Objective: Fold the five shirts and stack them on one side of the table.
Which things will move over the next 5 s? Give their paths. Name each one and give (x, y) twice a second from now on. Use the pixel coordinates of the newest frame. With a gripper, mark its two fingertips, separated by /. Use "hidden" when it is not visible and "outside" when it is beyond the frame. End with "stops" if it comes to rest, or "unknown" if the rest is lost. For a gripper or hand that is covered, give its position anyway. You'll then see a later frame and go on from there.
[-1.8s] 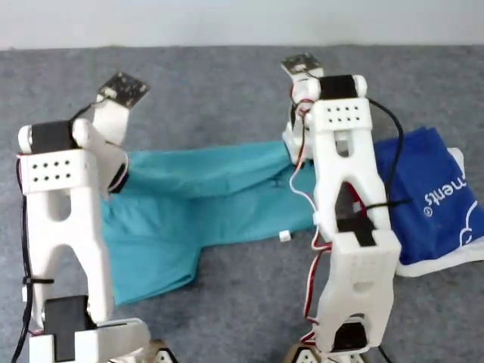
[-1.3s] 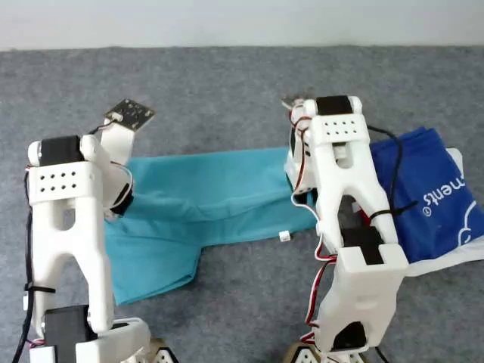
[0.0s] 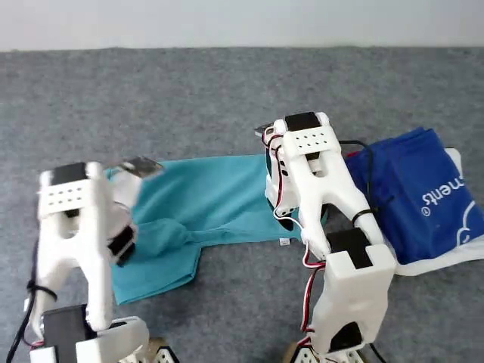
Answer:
left gripper: (125, 259)/(119, 259) (131, 262)/(125, 262) (131, 258)/(124, 259) (138, 281)/(122, 274) (127, 234)/(109, 232) (131, 226)/(111, 227) (140, 248)/(116, 243) (136, 251)/(116, 247) (129, 249)/(114, 247) (122, 247)/(112, 248) (135, 234)/(127, 236)
right gripper: (288, 228)/(292, 226) (290, 232)/(293, 231) (297, 225)/(301, 224) (299, 224)/(302, 222) (299, 224)/(302, 222) (273, 218)/(277, 208) (259, 221)/(263, 207) (259, 220)/(263, 207) (262, 219)/(266, 205) stops

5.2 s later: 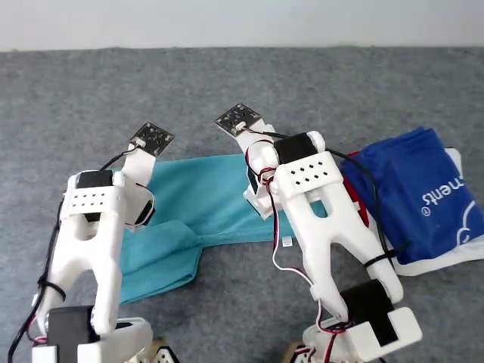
left gripper: (142, 228)/(134, 231) (126, 246)/(109, 246) (131, 253)/(115, 254) (126, 242)/(116, 243) (129, 231)/(122, 233) (140, 223)/(133, 225) (144, 219)/(133, 222) (137, 213)/(124, 216) (131, 226)/(112, 224) (133, 238)/(110, 232) (133, 238)/(110, 232)
right gripper: (265, 217)/(268, 203) (265, 217)/(268, 203) (265, 217)/(268, 203) (265, 217)/(268, 203) (265, 217)/(268, 203) (265, 217)/(269, 204) (265, 218)/(269, 204) (266, 220)/(270, 206) (272, 221)/(275, 208) (289, 226)/(293, 213) (303, 232)/(307, 219)

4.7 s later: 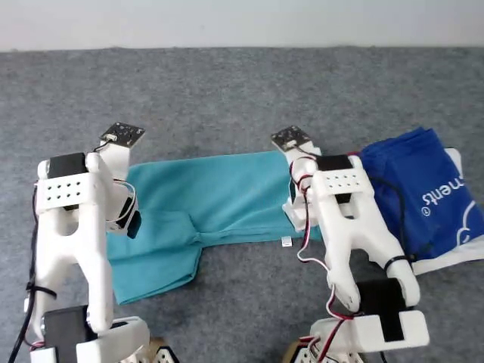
left gripper: (133, 238)/(110, 232) (133, 238)/(110, 232) (133, 238)/(110, 232) (133, 239)/(110, 232) (129, 236)/(107, 231) (120, 234)/(99, 237) (125, 243)/(104, 250) (132, 255)/(111, 261) (139, 267)/(118, 271) (144, 277)/(123, 278) (144, 277)/(123, 278)
right gripper: (298, 229)/(302, 216) (306, 234)/(310, 221) (309, 239)/(312, 226) (303, 243)/(306, 229) (299, 244)/(302, 230) (343, 240)/(351, 226) (375, 261)/(384, 246) (380, 268)/(388, 253) stops

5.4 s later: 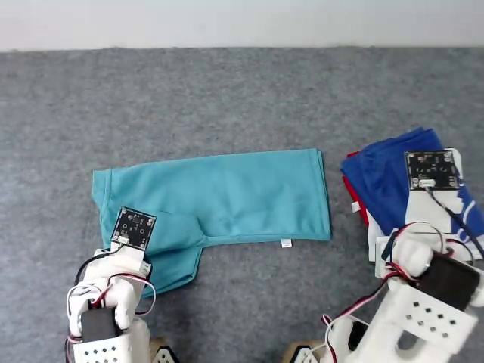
left gripper: (144, 277)/(123, 278) (144, 277)/(123, 278) (144, 277)/(123, 278) (144, 277)/(123, 278) (144, 277)/(123, 278) (144, 277)/(123, 278) (126, 289)/(104, 292) (102, 304)/(80, 310) (108, 303)/(85, 303) (115, 302)/(90, 297) (122, 300)/(97, 290)
right gripper: (380, 271)/(388, 256) (380, 271)/(388, 256) (380, 271)/(388, 256) (379, 271)/(387, 256) (377, 272)/(386, 258) (374, 276)/(382, 261) (368, 277)/(376, 262) (362, 278)/(371, 262) stops

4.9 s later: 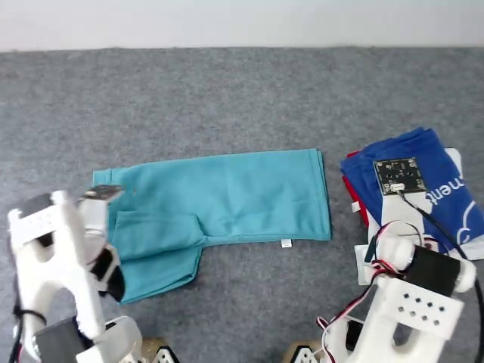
left gripper: (119, 301)/(95, 291) (131, 294)/(109, 288) (136, 290)/(119, 287) (131, 289)/(122, 289) (124, 273)/(117, 273) (130, 256)/(121, 258) (140, 241)/(126, 244) (136, 229)/(119, 232) (115, 220)/(92, 222) (94, 226)/(69, 226) (91, 230)/(66, 228)
right gripper: (362, 278)/(371, 262) (362, 279)/(371, 263) (362, 280)/(371, 264) (362, 280)/(371, 264) (362, 280)/(371, 264) (362, 280)/(371, 264) (362, 280)/(371, 264) (336, 275)/(343, 259) (270, 265)/(274, 248) (183, 285)/(188, 268) (162, 296)/(169, 278)

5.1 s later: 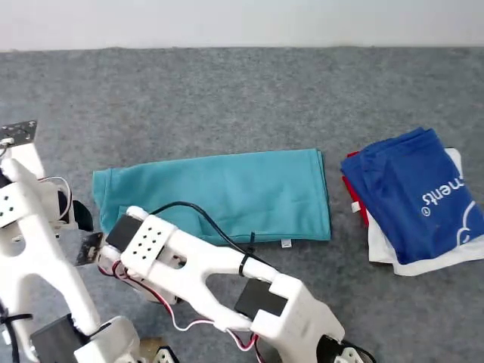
left gripper: (92, 231)/(66, 228) (92, 231)/(66, 228) (94, 228)/(67, 227) (93, 229)/(67, 228) (92, 232)/(66, 231) (93, 230)/(67, 229) (92, 226)/(66, 228) (88, 222)/(62, 226) (73, 226)/(48, 230) (59, 230)/(35, 234) (65, 228)/(41, 232)
right gripper: (162, 296)/(169, 278) (162, 293)/(170, 275) (163, 288)/(172, 271) (164, 287)/(173, 270) (167, 284)/(174, 267) (166, 275)/(171, 266) (166, 267)/(169, 263) (164, 262)/(168, 258) (166, 247)/(170, 243) (168, 231)/(172, 228) (188, 213)/(192, 209)

